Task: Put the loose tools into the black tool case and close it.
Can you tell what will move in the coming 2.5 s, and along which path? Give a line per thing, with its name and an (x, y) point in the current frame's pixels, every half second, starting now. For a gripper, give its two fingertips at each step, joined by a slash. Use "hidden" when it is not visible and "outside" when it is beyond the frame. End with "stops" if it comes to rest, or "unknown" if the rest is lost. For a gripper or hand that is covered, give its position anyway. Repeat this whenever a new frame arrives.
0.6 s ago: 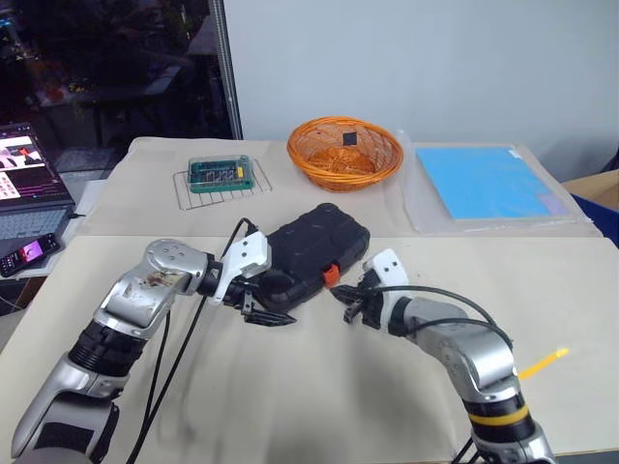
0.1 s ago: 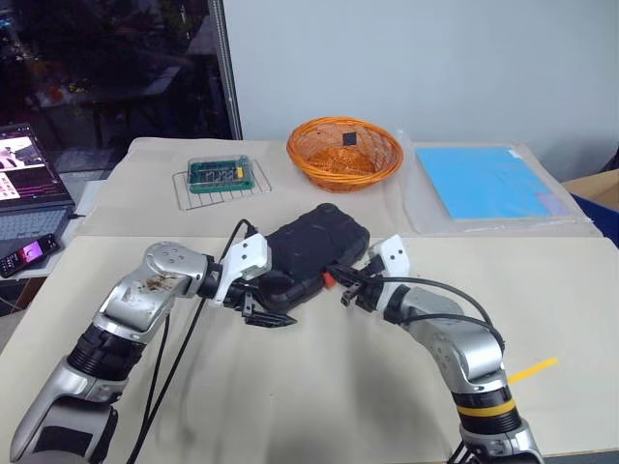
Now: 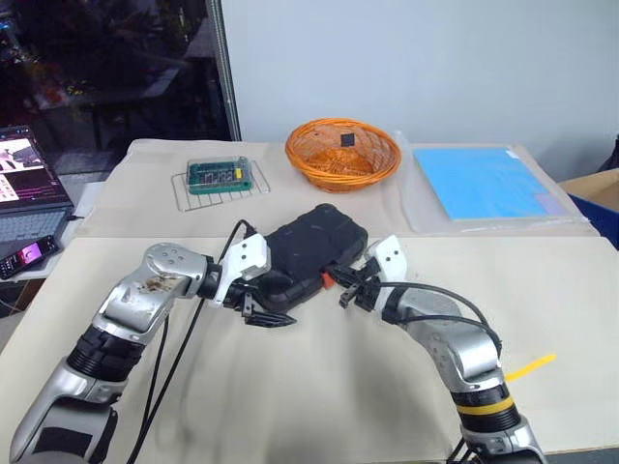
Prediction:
black tool case with red latch: (304, 257) (304, 261) (303, 265) (295, 263) (290, 261) (297, 259)
right gripper: (327, 266)/(325, 270) (326, 269)/(324, 272) (324, 270)/(322, 274) (319, 266)/(317, 270) (321, 263)/(318, 269) (371, 264)/(361, 280)

